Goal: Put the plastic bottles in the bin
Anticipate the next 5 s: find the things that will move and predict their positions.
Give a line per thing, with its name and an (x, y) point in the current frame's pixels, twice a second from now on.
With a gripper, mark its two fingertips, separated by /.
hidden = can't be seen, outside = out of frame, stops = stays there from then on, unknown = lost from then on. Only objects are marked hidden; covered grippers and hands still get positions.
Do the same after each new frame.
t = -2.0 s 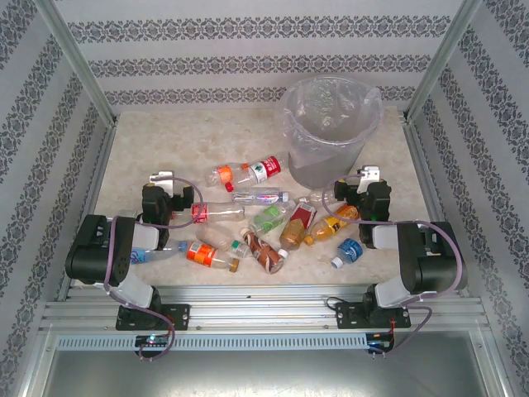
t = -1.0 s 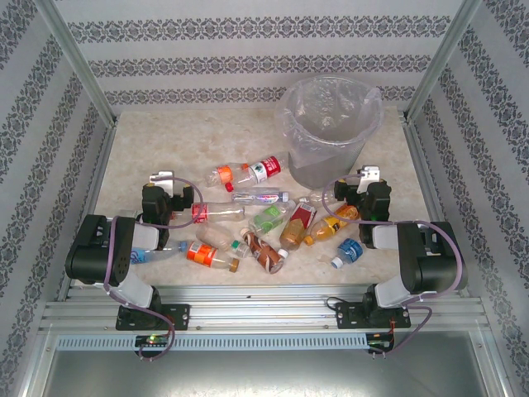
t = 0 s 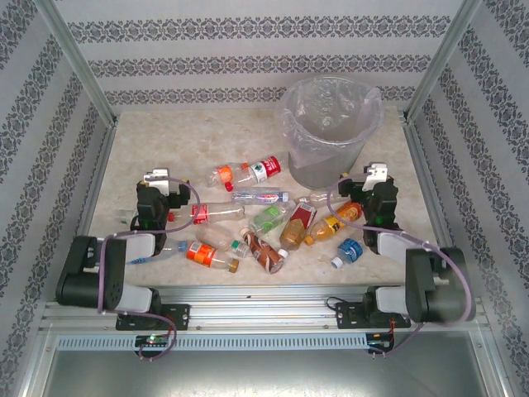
small bottle with blue label and white cap: (349, 251) (349, 251) (349, 251) (349, 251) (349, 251) (350, 252) (351, 253) (357, 244) (366, 212) (360, 165) (342, 119)
robot's left gripper: (152, 180)/(182, 180) (172, 144)/(205, 146) (243, 162)/(264, 182) (265, 196)/(275, 221) (274, 200)/(282, 228) (273, 199)/(283, 227) (272, 197)/(282, 226) (270, 195)/(281, 224) (263, 189)/(276, 219) (255, 178)/(269, 208) (242, 164)/(258, 192)
robot's right gripper: (347, 174)/(376, 175) (361, 172)/(390, 183) (366, 207)/(392, 226) (356, 230)/(378, 248) (352, 235)/(370, 252) (351, 234)/(368, 251) (351, 234)/(368, 250) (357, 229)/(370, 241) (373, 193)/(388, 203) (363, 134)/(382, 140) (337, 88)/(357, 90)

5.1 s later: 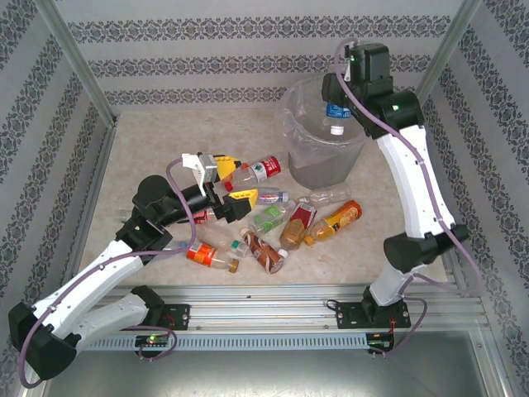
small bottle with blue label and white cap: (338, 110) (334, 115) (328, 129) (326, 136) hidden hidden hidden hidden hidden hidden hidden
robot's left gripper: (240, 163)/(257, 190) (238, 161)/(254, 188) (242, 168)/(257, 194) (243, 169)/(258, 196) (243, 169)/(258, 196) (243, 169)/(258, 196) (244, 172)/(260, 197) (246, 172)/(261, 198) (246, 173)/(261, 199) (225, 189)/(242, 212) (211, 216)/(231, 234)
robot's right gripper: (332, 84)/(352, 85) (326, 97)/(344, 98) (318, 117)/(335, 117) (314, 131)/(331, 131) (310, 137)/(331, 138) (310, 129)/(332, 131) (315, 111)/(340, 112) (326, 138)/(352, 141) (316, 201)/(337, 201) (286, 235)/(303, 228) (267, 254)/(283, 245)

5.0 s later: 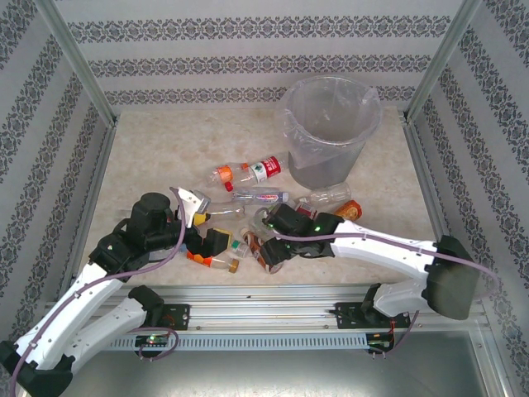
brown coffee bottle: (263, 251) (263, 251) (263, 251) (263, 249) (269, 221) (282, 176) (308, 130) (324, 109) (323, 113) (319, 120) hidden
robot's left gripper: (211, 216)/(231, 234) (205, 217)/(226, 234) (202, 218)/(223, 234) (202, 218)/(223, 234) (203, 213)/(224, 229) (215, 188)/(233, 207) (226, 179)/(242, 197) (229, 176)/(245, 193) (229, 179)/(245, 195) (217, 192)/(239, 205) (200, 200)/(227, 210)
robot's right gripper: (267, 254)/(283, 245) (260, 259)/(278, 250) (257, 261)/(274, 251) (257, 258)/(272, 250) (259, 245)/(273, 238) (269, 204)/(285, 199) (312, 134)/(329, 134) (324, 116)/(340, 116) (315, 120)/(330, 120) (311, 130)/(329, 130) (315, 123)/(337, 124)

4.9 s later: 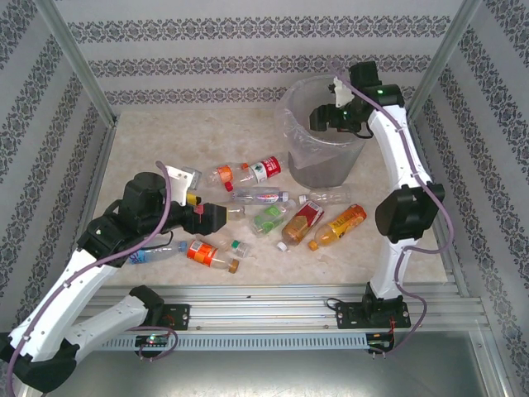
clear bottle with orange label and gold cap: (209, 256) (209, 256) (209, 256) (209, 256) (209, 256) (209, 258) (209, 259) (208, 257) (215, 239) (236, 215) (243, 211)
robot's left gripper: (202, 199)/(227, 210) (198, 203)/(225, 216) (198, 217)/(224, 228) (181, 252)/(209, 242) (187, 264)/(208, 247) (192, 263)/(208, 248) (195, 263)/(211, 249) (196, 260)/(210, 249) (202, 236)/(216, 226) (227, 213)/(238, 203) (234, 209)/(245, 199)
robot's right gripper: (314, 126)/(335, 127) (327, 117)/(350, 118) (301, 180)/(321, 177) (294, 206)/(314, 202) (285, 217)/(305, 212) (283, 221)/(301, 216) (282, 224)/(300, 218) (282, 227)/(300, 222) (270, 229)/(286, 226) (248, 225)/(264, 224) (240, 218)/(255, 219)

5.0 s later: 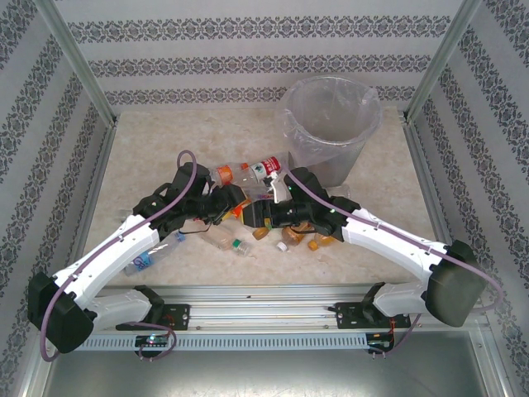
clear bottle with orange label and gold cap: (243, 211) (254, 201) (272, 184) (309, 140) (325, 111) (321, 104) (322, 112) hidden hidden hidden hidden
robot's left gripper: (234, 209)/(245, 199) (235, 209)/(249, 194) (237, 184)/(254, 174) (240, 180)/(255, 180) (241, 190)/(255, 191) (240, 193)/(253, 195) (238, 196)/(253, 198) (236, 198)/(255, 202) (228, 202)/(251, 208) (203, 223)/(233, 225) (202, 241)/(231, 228)
robot's right gripper: (240, 218)/(255, 219) (243, 217)/(254, 217) (271, 201)/(282, 201) (306, 152)/(321, 153) (323, 125)/(338, 127) (316, 115)/(331, 117) (318, 123)/(335, 125) (315, 122)/(339, 125) (318, 133)/(341, 137) (296, 184)/(319, 181) (291, 217)/(313, 214)

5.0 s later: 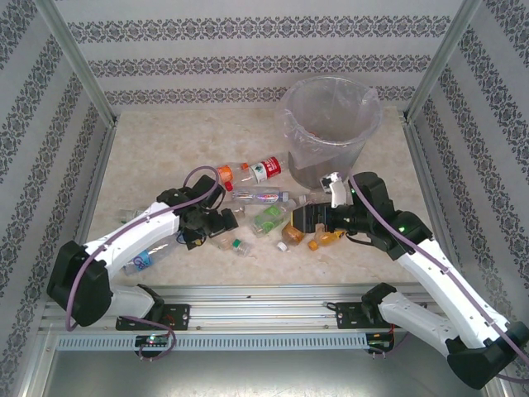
clear bottle with green neck band: (224, 238) (224, 238) (222, 241) (226, 237) (229, 234) (231, 232) (235, 225) (254, 198) (292, 155) (331, 114) (335, 111)
robot's left gripper: (203, 241)/(231, 228) (206, 245)/(230, 230) (206, 244)/(224, 232) (208, 237)/(221, 228) (219, 231)/(231, 221) (222, 229)/(233, 219) (221, 229)/(239, 210) (226, 196)/(244, 178) (236, 172)/(253, 168) (236, 160)/(255, 166) (243, 177)/(266, 187)
robot's right gripper: (291, 217)/(313, 214) (288, 221)/(310, 217) (285, 222)/(306, 219) (272, 233)/(291, 231) (244, 245)/(260, 243) (235, 244)/(247, 243) (240, 242)/(248, 241) (263, 223)/(271, 222) (299, 177)/(309, 176) (331, 133)/(342, 135) (335, 122)/(345, 124)

